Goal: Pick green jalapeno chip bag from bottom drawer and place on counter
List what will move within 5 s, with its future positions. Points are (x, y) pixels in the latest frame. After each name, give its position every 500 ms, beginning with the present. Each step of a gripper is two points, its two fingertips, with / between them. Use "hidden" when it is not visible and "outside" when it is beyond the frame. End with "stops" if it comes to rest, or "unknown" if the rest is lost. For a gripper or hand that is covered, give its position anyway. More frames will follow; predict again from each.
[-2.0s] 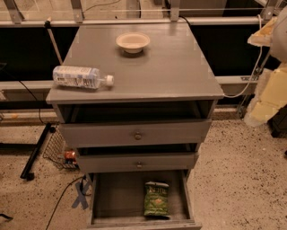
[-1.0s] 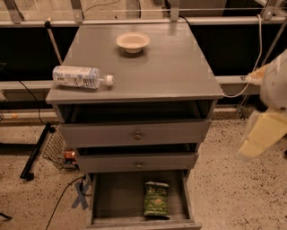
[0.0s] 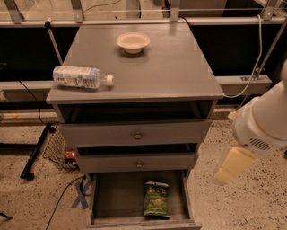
robot gripper with yellow fingers: (218, 182)/(229, 116) (197, 184)/(217, 132) (176, 187)/(198, 146) (168, 192)/(192, 155) (166, 193)/(191, 159) (167, 190)/(194, 163) (166, 188)/(194, 170) (162, 190)/(189, 176) (160, 190)/(187, 180) (158, 187)/(186, 182) (154, 184)/(182, 186)

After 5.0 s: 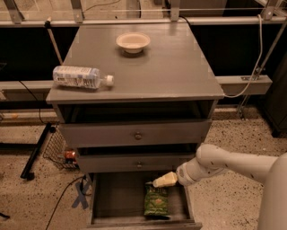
robot gripper with yellow fingers: (154, 184)/(182, 186) (154, 187)/(182, 192) (155, 188)/(182, 197) (155, 188)/(181, 198) (154, 186)/(180, 198) (152, 185)/(178, 196) (150, 187)/(177, 197) (147, 191)/(174, 199) (147, 193)/(171, 202) (145, 195)/(170, 203) (143, 197)/(169, 204)

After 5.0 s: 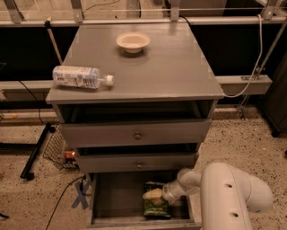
green jalapeno chip bag: (157, 199) (153, 199) (148, 197) (148, 197) (149, 197) (150, 195) (152, 194) (153, 194) (157, 195) (162, 195) (165, 195)
robot gripper with yellow fingers: (143, 197)/(169, 204) (147, 200)/(164, 205) (152, 201)/(157, 204) (154, 202)/(156, 205) (155, 201)/(157, 204) (156, 198)/(158, 200) (158, 195)/(159, 197) (159, 195)/(161, 197) (163, 195)/(165, 198) (169, 196)/(170, 198) (172, 197)/(172, 199)

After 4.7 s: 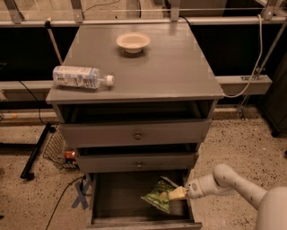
green jalapeno chip bag: (162, 195) (166, 196) (168, 195) (170, 193) (174, 187) (177, 182) (179, 177) (181, 170) (183, 158) (184, 146) (185, 140)
robot gripper with yellow fingers: (169, 196)/(170, 198) (173, 198)/(174, 199) (176, 198)/(176, 200) (178, 197)/(179, 198) (182, 193)/(183, 193) (184, 187)/(186, 187) (187, 182)/(188, 181) (189, 176)/(191, 175) (191, 164)/(193, 162) (194, 152)/(196, 150) (195, 145)/(197, 144)

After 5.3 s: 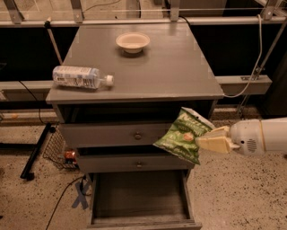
green jalapeno chip bag: (186, 136) (185, 120) (181, 103) (177, 92) (174, 78) (174, 64) (174, 57) (173, 55) (172, 57) (169, 59) (167, 64)
robot gripper with yellow fingers: (196, 141)/(198, 139) (196, 124)/(198, 123) (192, 106)/(194, 105) (188, 95)/(190, 93) (185, 80)/(187, 78) (185, 66)/(187, 64) (185, 57)/(187, 56) (182, 55)/(184, 54) (180, 57)/(182, 56) (176, 59)/(180, 56) (171, 63)/(181, 55)

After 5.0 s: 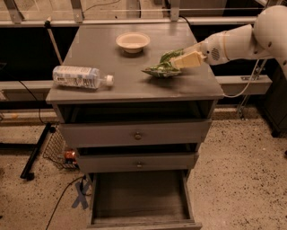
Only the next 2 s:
green jalapeno chip bag: (167, 64) (175, 66) (178, 67) stops
robot gripper with yellow fingers: (171, 63)/(181, 55) (171, 69)/(187, 56) (173, 72)/(190, 57) (188, 71)/(204, 61) (204, 70)/(222, 63)

